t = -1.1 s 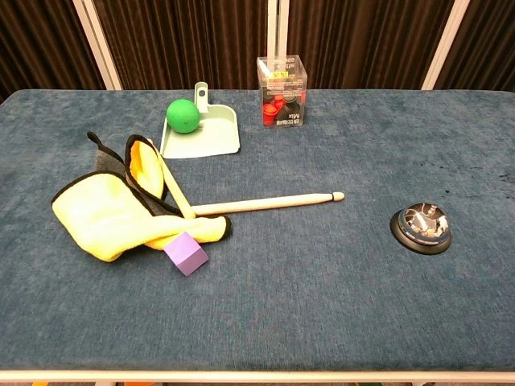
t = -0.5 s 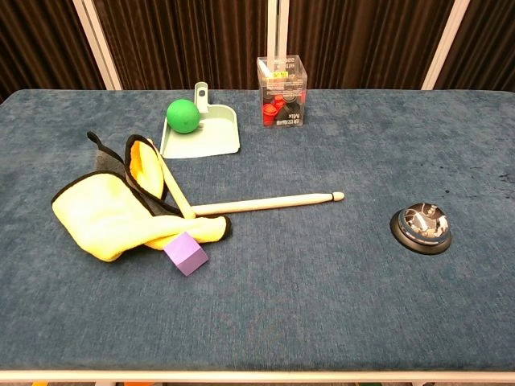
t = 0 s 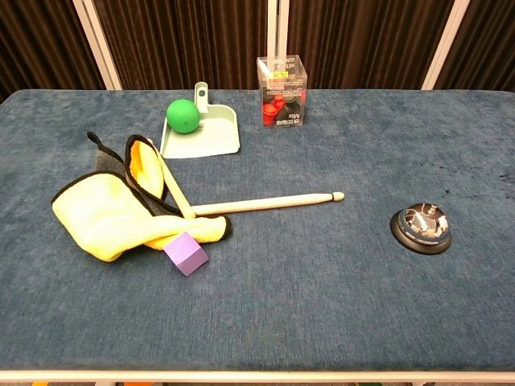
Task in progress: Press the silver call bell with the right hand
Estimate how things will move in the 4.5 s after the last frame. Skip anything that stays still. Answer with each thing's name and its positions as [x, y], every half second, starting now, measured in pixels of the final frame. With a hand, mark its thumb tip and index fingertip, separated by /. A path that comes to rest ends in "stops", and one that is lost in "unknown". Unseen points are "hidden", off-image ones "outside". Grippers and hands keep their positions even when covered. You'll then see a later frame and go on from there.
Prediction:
right robot hand: outside [513, 171]/[492, 144] [500, 224]/[443, 195] [494, 226]/[439, 197] [491, 221]/[436, 191] [487, 226]/[432, 197] [487, 227]/[432, 198] [488, 223]/[433, 194] [491, 220]/[436, 191] [488, 237]/[432, 203]

